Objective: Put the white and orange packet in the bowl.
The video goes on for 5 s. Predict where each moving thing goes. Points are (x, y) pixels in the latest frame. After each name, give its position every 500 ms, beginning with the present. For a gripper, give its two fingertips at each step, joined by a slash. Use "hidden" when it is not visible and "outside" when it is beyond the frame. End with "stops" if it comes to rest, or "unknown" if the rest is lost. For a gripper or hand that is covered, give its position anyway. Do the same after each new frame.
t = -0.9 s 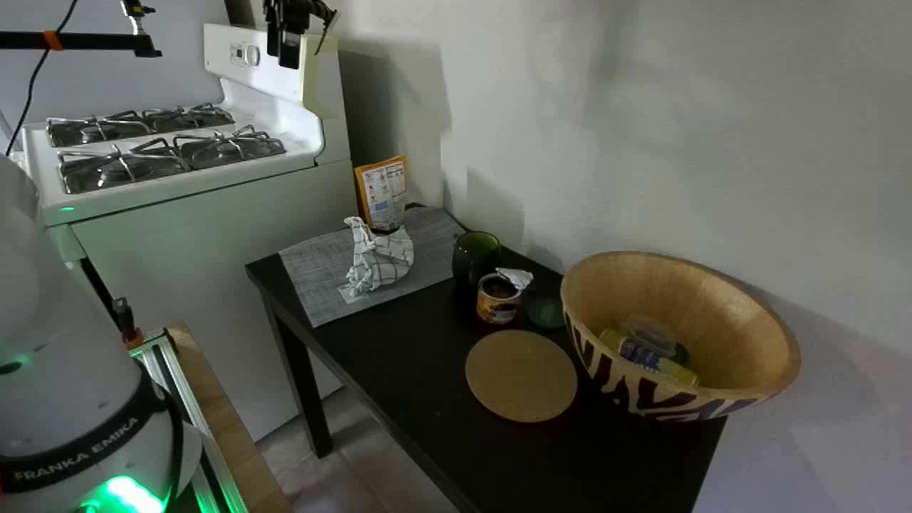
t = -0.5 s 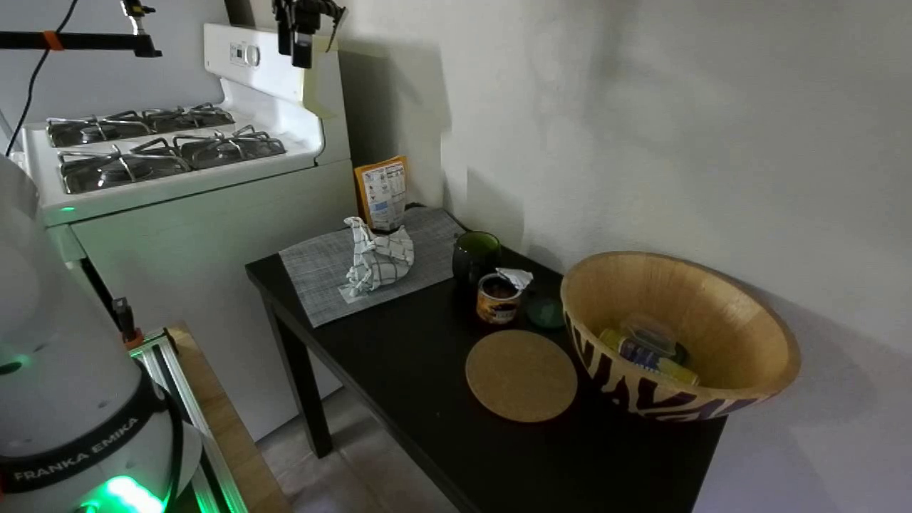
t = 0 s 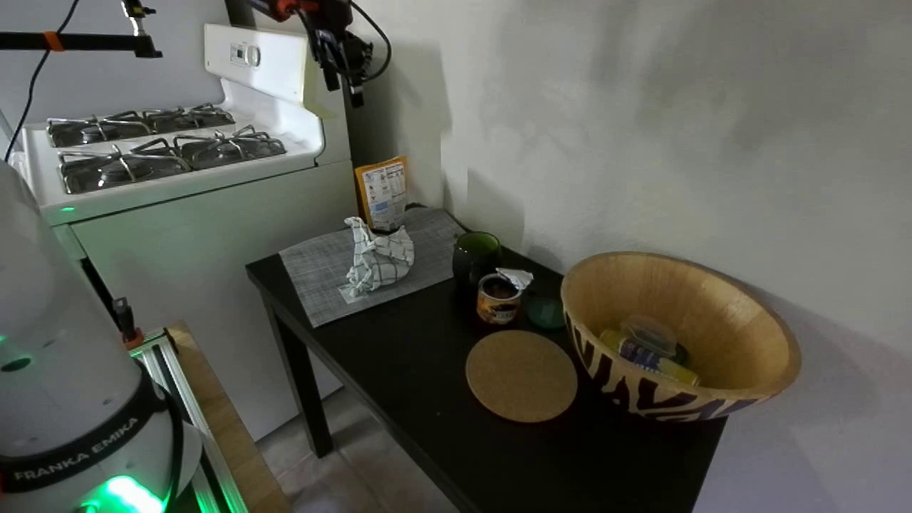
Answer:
white and orange packet: (382, 195) (382, 195) (382, 195) (382, 195) (379, 192) (381, 171) (433, 152) (550, 167) (667, 183) (691, 205) (655, 248)
gripper: (360, 105)/(337, 90) (376, 152)/(352, 142) (389, 160)/(366, 152) (391, 164)/(374, 156) (387, 170)/(383, 167) (379, 150)/(379, 149) (419, 100)/(418, 99) (522, 59)/(522, 58) (711, 91)/(711, 90) (704, 180)/(704, 178) (661, 228)/(661, 227)

